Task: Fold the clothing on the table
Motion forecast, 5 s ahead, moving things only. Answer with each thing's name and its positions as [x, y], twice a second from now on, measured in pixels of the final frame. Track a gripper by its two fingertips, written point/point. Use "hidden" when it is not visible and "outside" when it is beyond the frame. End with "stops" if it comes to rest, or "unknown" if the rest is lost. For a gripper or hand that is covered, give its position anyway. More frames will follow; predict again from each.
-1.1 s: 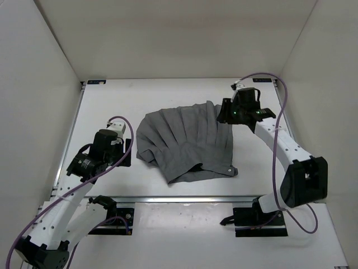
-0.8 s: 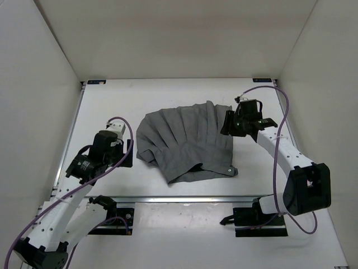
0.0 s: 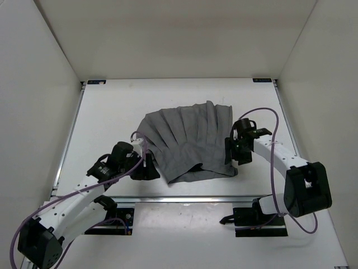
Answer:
gray pleated skirt: [187, 141] [187, 141] [186, 141] [187, 140] [179, 142] [169, 119] [170, 97] [174, 130] [175, 147] [176, 153] [177, 145]
left gripper: [150, 154]/[159, 177] [153, 154]/[163, 176] [158, 157]/[167, 178] [159, 168]/[162, 173] [144, 146]/[143, 148] [138, 93]/[138, 96] [143, 112]/[143, 114] [148, 156]/[148, 158] [146, 167]/[145, 169] [142, 163]/[142, 165] [142, 145]/[142, 147]
right gripper: [226, 164]/[239, 165] [225, 175]/[235, 173] [225, 175]/[229, 175] [224, 176]/[226, 176] [226, 147]/[226, 149] [211, 90]/[212, 93] [214, 104]/[214, 106] [215, 156]/[216, 159] [215, 174]/[215, 177] [215, 171]/[216, 174] [215, 140]/[216, 143]

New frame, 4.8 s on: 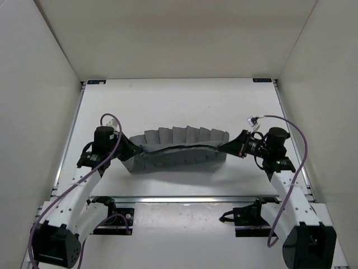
gray pleated skirt: [177, 149] [176, 139] [176, 136] [178, 134] [178, 134] [179, 134] [188, 136] [183, 135] [179, 136] [175, 138] [175, 138]
left gripper: [143, 149]/[142, 151] [142, 136]/[142, 138] [143, 136]/[137, 142] [143, 142]/[131, 150] [141, 151]/[131, 158] [140, 152]/[136, 156] [150, 153]/[149, 156] [158, 153]/[156, 156] [161, 153]/[159, 155] [159, 152]/[156, 155] [152, 149]/[145, 155]
right gripper: [218, 147]/[219, 150] [210, 127]/[211, 130] [214, 129]/[220, 133] [220, 138]/[232, 144] [218, 145]/[227, 151] [221, 146]/[225, 149] [226, 144]/[228, 146] [202, 129]/[205, 130] [178, 135]/[181, 135] [169, 145]/[174, 145] [169, 138]/[184, 140]

